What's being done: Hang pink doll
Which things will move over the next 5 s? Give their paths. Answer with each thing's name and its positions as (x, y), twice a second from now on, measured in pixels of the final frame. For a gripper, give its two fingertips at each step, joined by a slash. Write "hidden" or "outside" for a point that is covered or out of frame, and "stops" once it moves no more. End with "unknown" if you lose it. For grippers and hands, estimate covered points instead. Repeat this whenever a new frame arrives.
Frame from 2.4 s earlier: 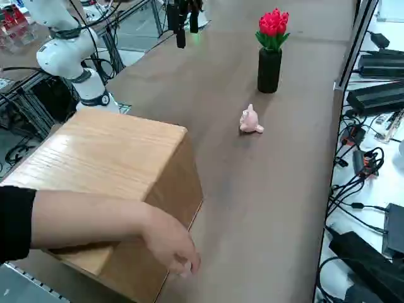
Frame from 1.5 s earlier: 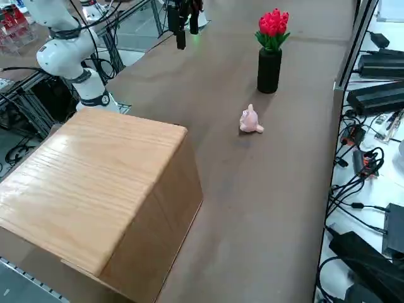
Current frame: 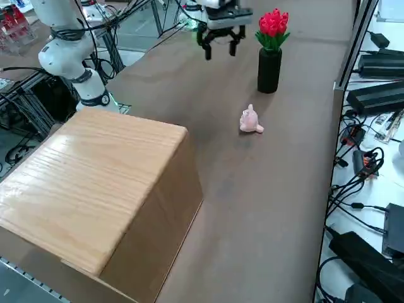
pink plush doll: (251, 121) (251, 121) (251, 121) (251, 121) (251, 121) (251, 121) (251, 122) (250, 122) (249, 124) (237, 116) (222, 115)
gripper: (208, 59)/(233, 55) (231, 80)/(254, 78) (237, 98)/(259, 97) (240, 105)/(262, 104) (240, 112)/(260, 112) (244, 116)/(256, 115) (247, 116)/(256, 116) (251, 117)/(252, 117) (248, 118)/(249, 118) (241, 113)/(243, 113) (223, 106)/(224, 106)

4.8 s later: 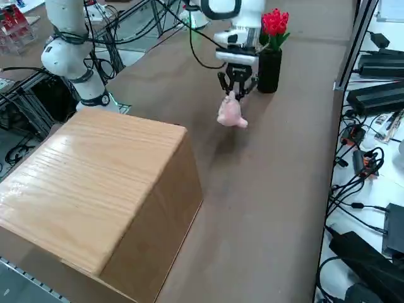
pink plush doll: (231, 112) (214, 117) (200, 121) (198, 125) (196, 130) (194, 133) (193, 136) (192, 138) (192, 140) stops
gripper: (233, 108)/(234, 108) (216, 107)/(217, 107) (205, 118)/(206, 118) (196, 123)/(197, 123) (198, 127)/(199, 127) (201, 129)/(202, 130) (201, 134)/(202, 134) (199, 136)/(200, 136) (198, 135)/(200, 135) (191, 131)/(206, 134) (180, 106)/(209, 107)

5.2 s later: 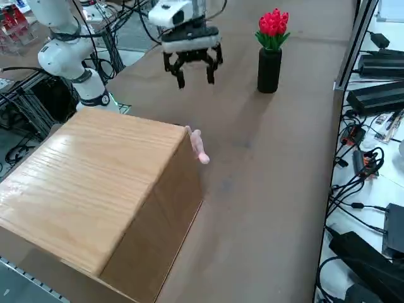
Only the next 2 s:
gripper: (182, 87)/(212, 83) (192, 58)/(212, 45) (192, 46)/(204, 32) stops

